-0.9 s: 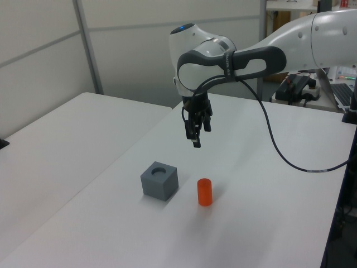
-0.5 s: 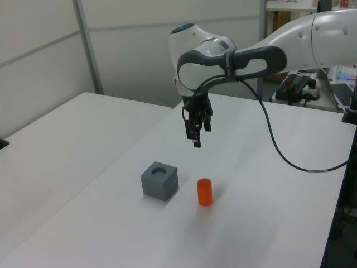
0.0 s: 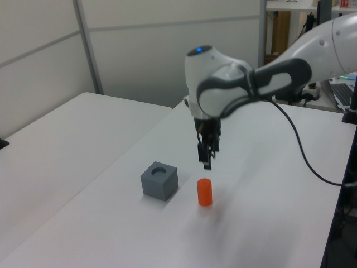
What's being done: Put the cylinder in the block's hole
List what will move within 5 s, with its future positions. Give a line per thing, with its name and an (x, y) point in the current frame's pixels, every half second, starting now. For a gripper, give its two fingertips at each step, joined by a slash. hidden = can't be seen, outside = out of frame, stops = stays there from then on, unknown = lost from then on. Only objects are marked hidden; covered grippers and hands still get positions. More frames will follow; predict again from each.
orange cylinder: (205, 192) (205, 192) (203, 190) (193, 178) (168, 152) (157, 154) (158, 162) (161, 165) (160, 168) stops
gripper: (216, 151)/(208, 168) (211, 170)/(205, 188) (207, 181)/(203, 197) (199, 177)/(195, 187) (171, 139)/(164, 146) (159, 148)/(152, 155) (163, 155)/(156, 162) (166, 155)/(157, 166) (170, 145)/(157, 159) (180, 136)/(167, 150) (210, 121)/(198, 135)

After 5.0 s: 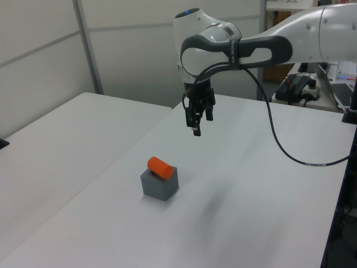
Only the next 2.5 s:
gripper: (210, 121)/(198, 135) (209, 128)/(197, 143) stops

